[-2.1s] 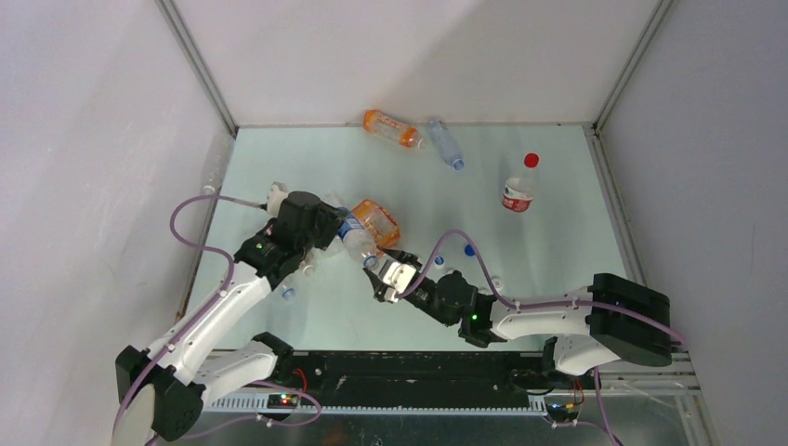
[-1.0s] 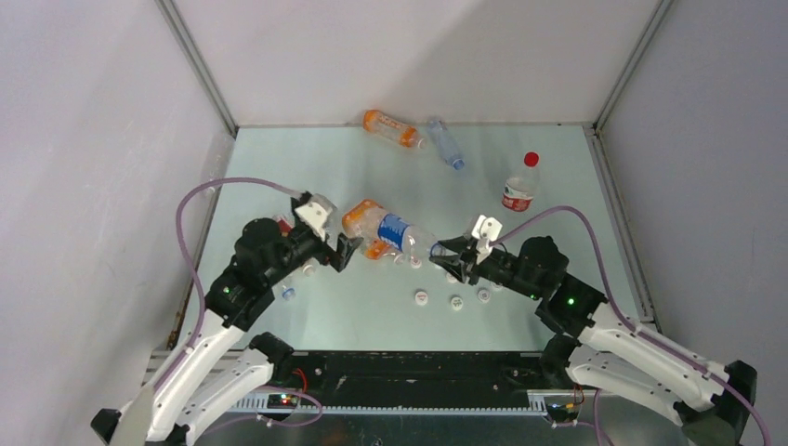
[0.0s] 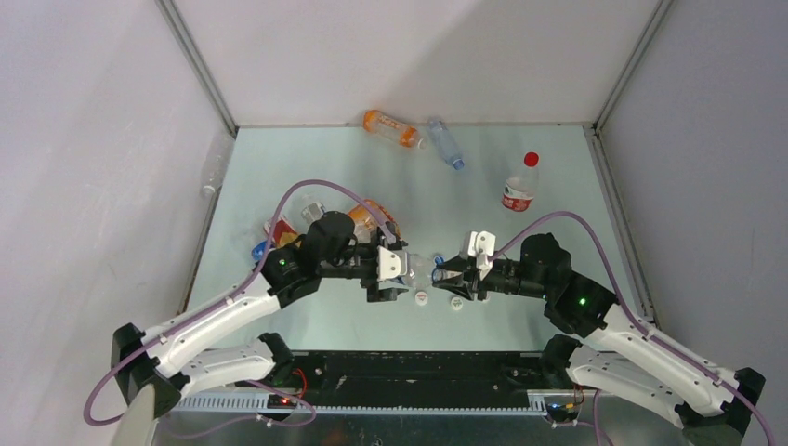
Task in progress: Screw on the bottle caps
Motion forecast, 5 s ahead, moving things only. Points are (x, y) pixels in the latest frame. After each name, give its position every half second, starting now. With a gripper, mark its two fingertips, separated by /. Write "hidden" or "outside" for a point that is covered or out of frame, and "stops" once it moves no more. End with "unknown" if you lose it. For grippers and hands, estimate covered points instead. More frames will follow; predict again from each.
clear bottle with blue label: (396, 267) (398, 269) (398, 269) (386, 259) (377, 254) (372, 253) (371, 254) (371, 254) (372, 255) (374, 260) (383, 267)
robot's left gripper: (407, 247)/(408, 289) (413, 253)/(413, 291) (411, 257)/(413, 285) (392, 244)/(404, 261) (383, 241)/(397, 254) (374, 239)/(389, 253) (374, 241)/(388, 255) (374, 241)/(388, 255) (374, 243)/(387, 258) (375, 248)/(388, 262) (392, 249)/(402, 267)
robot's right gripper: (434, 279)/(436, 268) (431, 279)/(433, 268) (432, 279)/(439, 257) (451, 253)/(482, 237) (454, 246)/(487, 241) (466, 246)/(489, 247) (462, 249)/(479, 250) (463, 243)/(475, 245) (463, 246)/(475, 247) (461, 250)/(471, 250) (454, 233)/(463, 229)

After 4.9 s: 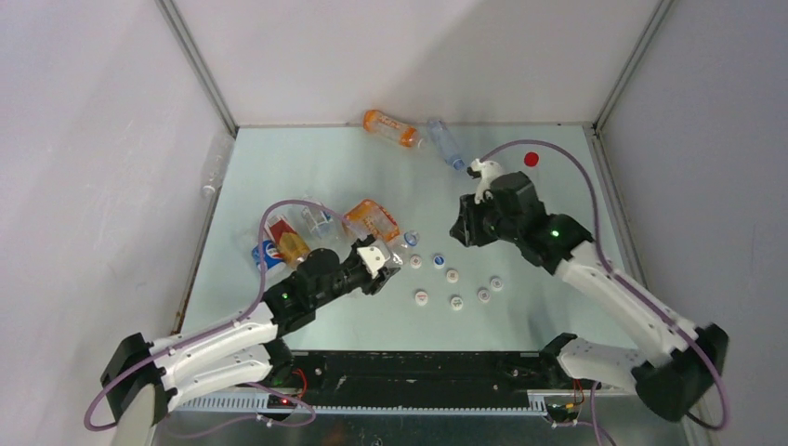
clear bottle with blue label: (382, 266) (393, 273) (396, 277) (396, 279) (396, 279) (390, 273) (390, 268) (390, 265) (390, 262) (393, 263) (401, 266)
blue bottle cap: hidden (448, 259) (438, 268) (434, 273) (430, 267) (424, 256) (425, 255) (423, 249) (421, 243) (423, 238) (431, 240)
robot's left gripper: (389, 250)/(399, 267) (408, 262)/(414, 282) (413, 270)/(416, 290) (414, 272)/(417, 293) (411, 269)/(415, 290) (400, 255)/(409, 272) (394, 247)/(406, 261) (394, 242)/(408, 255) (395, 242)/(409, 254) (403, 243)/(417, 255) (409, 243)/(422, 258)
robot's right gripper: (454, 231)/(463, 228) (448, 263)/(451, 252) (437, 277)/(438, 264) (435, 276)/(436, 264) (433, 274)/(434, 262) (423, 256)/(430, 250) (423, 250)/(432, 251) (420, 240)/(428, 241) (418, 238)/(428, 241) (422, 231)/(445, 235) (452, 242)/(475, 218)

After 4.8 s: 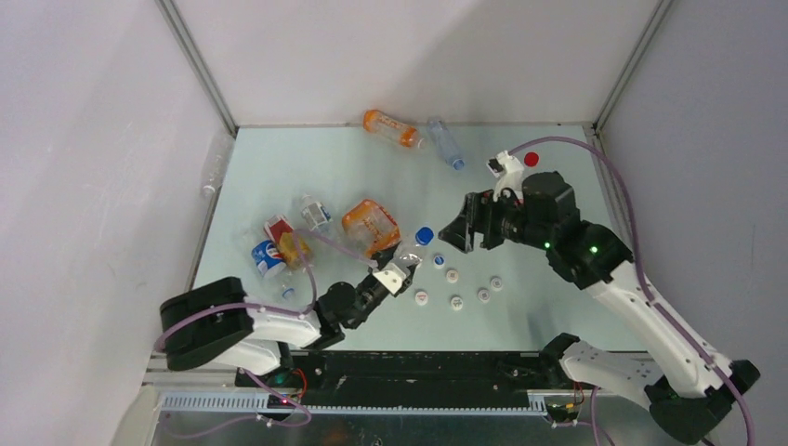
clear bottle with blue label: (395, 264) (407, 269) (409, 273) (410, 275) (410, 273) (407, 268) (405, 266) (404, 267) (413, 277) (415, 279) (409, 270)
blue bottle cap: (424, 235) (439, 246) (445, 256) (446, 258) (445, 256) (440, 248) (436, 245) (434, 246) (450, 265) (452, 268) (444, 253)
robot's left gripper: (406, 243)/(420, 256) (424, 253)/(433, 270) (430, 263)/(437, 282) (431, 265)/(437, 284) (432, 262)/(438, 281) (422, 250)/(432, 268) (414, 242)/(427, 257) (418, 253)/(427, 270) (433, 272)/(438, 291) (436, 274)/(439, 293) (421, 254)/(430, 272)
robot's right gripper: (440, 234)/(464, 225) (453, 253)/(468, 220) (450, 266)/(455, 236) (446, 266)/(449, 243) (443, 263)/(445, 251) (436, 254)/(443, 246) (428, 250)/(449, 242) (449, 263)/(464, 233) (455, 279)/(458, 247) (452, 274)/(453, 259) (446, 248)/(449, 246)

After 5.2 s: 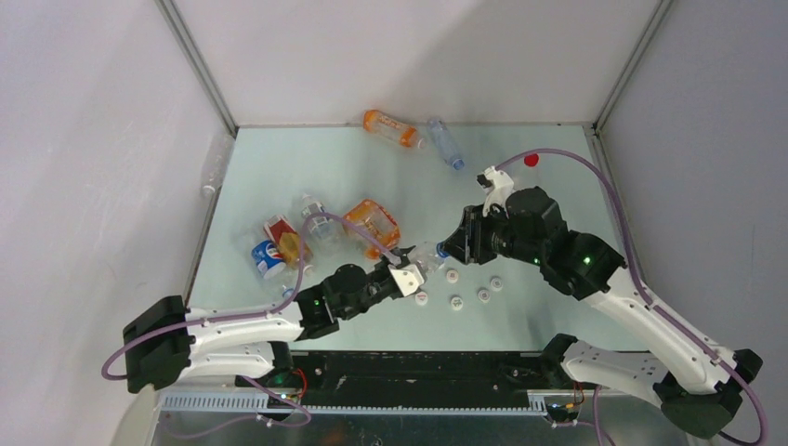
clear bottle with blue label: (408, 266) (411, 273) (418, 278) (420, 283) (419, 282) (415, 275) (410, 263) (415, 275) (417, 282) (414, 278) (408, 271)
blue bottle cap: (442, 249) (448, 264) (457, 273) (458, 282) (457, 280) (450, 264) (442, 247) (450, 269) (454, 279) (449, 273) (443, 261)
robot's left gripper: (418, 249)/(427, 267) (423, 264)/(429, 283) (435, 274)/(438, 294) (436, 280)/(438, 301) (437, 280)/(438, 300) (427, 260)/(433, 279) (416, 247)/(425, 265) (431, 271)/(433, 291) (435, 280)/(435, 300) (428, 273)/(431, 293) (413, 250)/(422, 267)
robot's right gripper: (443, 246)/(452, 242) (456, 258)/(482, 224) (465, 296)/(468, 255) (461, 292)/(461, 264) (457, 288)/(456, 274) (447, 263)/(453, 255) (453, 260)/(473, 233) (461, 290)/(464, 258) (455, 290)/(455, 268) (447, 278)/(451, 266) (444, 252)/(461, 245)

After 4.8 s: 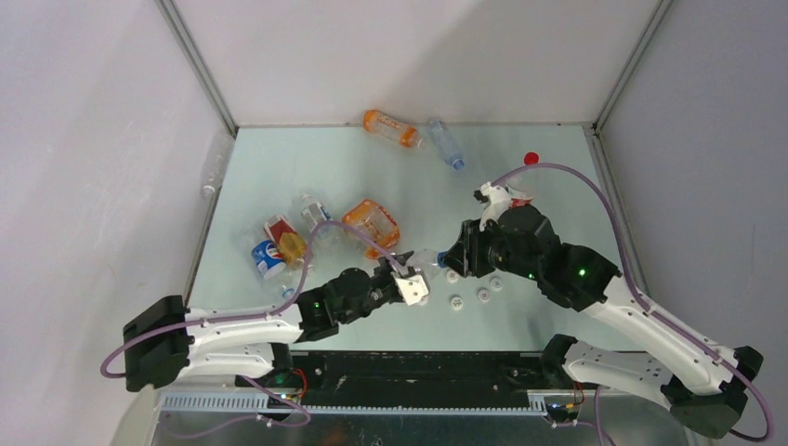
clear bottle with blue label: (409, 270) (408, 274) (413, 286) (414, 287) (411, 276) (408, 270) (408, 273) (412, 279) (411, 276) (407, 267) (403, 262)
blue bottle cap: (443, 259) (442, 265) (450, 285) (451, 289) (444, 271) (440, 262) (441, 268) (447, 280) (445, 275) (440, 257) (436, 251)
robot's left gripper: (416, 255)/(424, 272) (418, 264)/(423, 283) (431, 283)/(430, 304) (432, 285)/(431, 305) (420, 261)/(425, 280) (404, 244)/(413, 260) (424, 266)/(427, 286) (427, 277)/(427, 296) (427, 278)/(427, 298) (412, 248)/(421, 265) (409, 251)/(416, 269)
robot's right gripper: (444, 257)/(453, 254) (459, 276)/(471, 246) (457, 299)/(455, 272) (450, 295)/(448, 282) (440, 273)/(447, 263) (446, 254)/(466, 238) (456, 287)/(459, 259) (449, 291)/(449, 269) (445, 280)/(445, 277) (444, 252)/(450, 251) (457, 261)/(470, 238)

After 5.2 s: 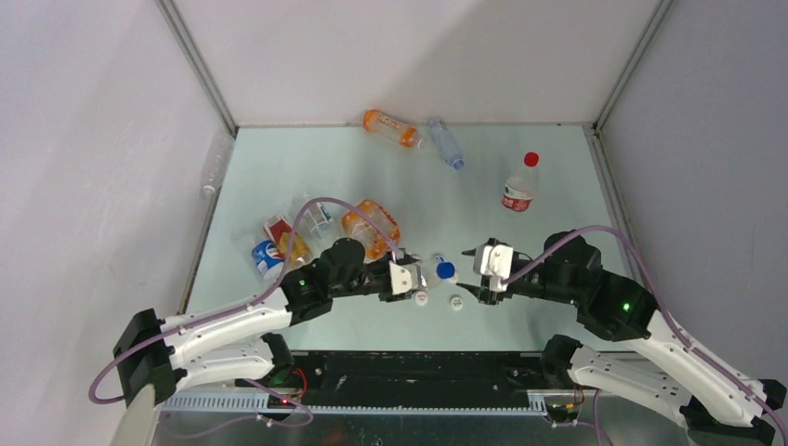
clear bottle with blue label: (410, 274) (414, 281) (414, 281) (410, 270) (413, 272) (418, 281) (418, 282) (416, 274) (416, 268) (417, 264) (420, 261)
blue bottle cap: (445, 270) (449, 282) (448, 283) (445, 264) (448, 266) (455, 282) (455, 281) (449, 265) (446, 247) (447, 237) (448, 233)
robot's left gripper: (422, 265)/(425, 285) (428, 277)/(428, 297) (427, 279)/(427, 299) (416, 256)/(423, 274) (418, 260)/(423, 278) (433, 278)/(434, 298) (435, 282)/(435, 302) (424, 262)/(430, 280) (426, 247)/(437, 263) (433, 248)/(445, 264) (429, 243)/(449, 268)
robot's right gripper: (456, 281)/(461, 254) (452, 290)/(451, 268) (447, 289)/(447, 276) (443, 261)/(452, 256) (463, 272)/(473, 249) (459, 295)/(460, 272) (453, 295)/(453, 281) (444, 266)/(452, 259) (442, 253)/(470, 229) (433, 242)/(456, 222) (439, 235)/(447, 229)

